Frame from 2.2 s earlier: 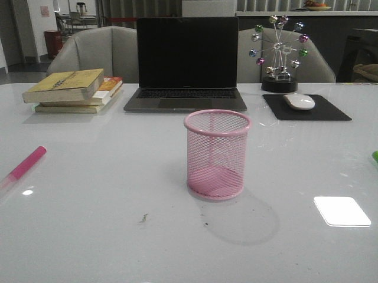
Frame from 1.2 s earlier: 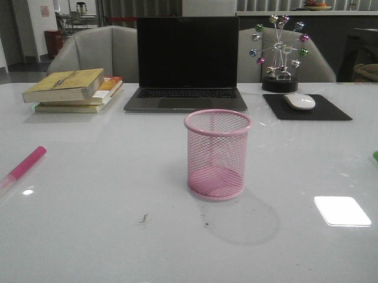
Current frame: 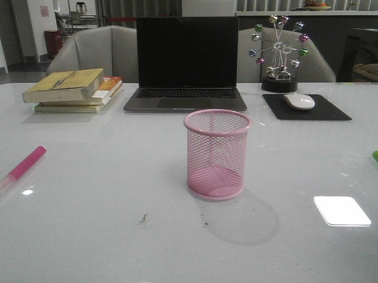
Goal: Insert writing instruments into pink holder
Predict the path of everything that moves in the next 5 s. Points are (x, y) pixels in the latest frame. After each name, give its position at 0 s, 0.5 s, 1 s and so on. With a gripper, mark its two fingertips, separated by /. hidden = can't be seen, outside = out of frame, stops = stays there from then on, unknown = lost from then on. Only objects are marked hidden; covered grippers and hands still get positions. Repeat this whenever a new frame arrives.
green marker pen: (376, 157) (376, 157) (376, 157) (376, 156) (342, 118) (262, 71) (219, 120) (215, 142) stops
robot's left gripper: outside outside outside outside outside outside outside outside outside outside/(23, 148) (16, 166)/(47, 168)
robot's right gripper: outside outside outside outside (354, 124)/(374, 124) outside (203, 80)/(220, 78) (239, 23)/(271, 23) outside outside outside

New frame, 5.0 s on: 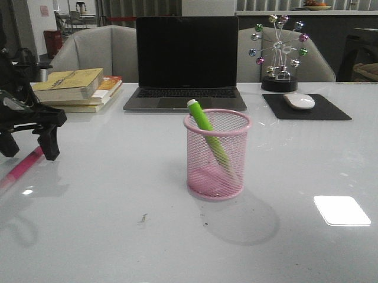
pink marker pen: (21, 169) (18, 170) (31, 143) (122, 46) (162, 86) (202, 125) (221, 144) stops
robot's left gripper: (16, 166)/(47, 168) (19, 171)/(40, 173) (30, 157)/(42, 157) outside (247, 57)/(262, 57) (240, 85)/(272, 87) outside outside outside outside outside

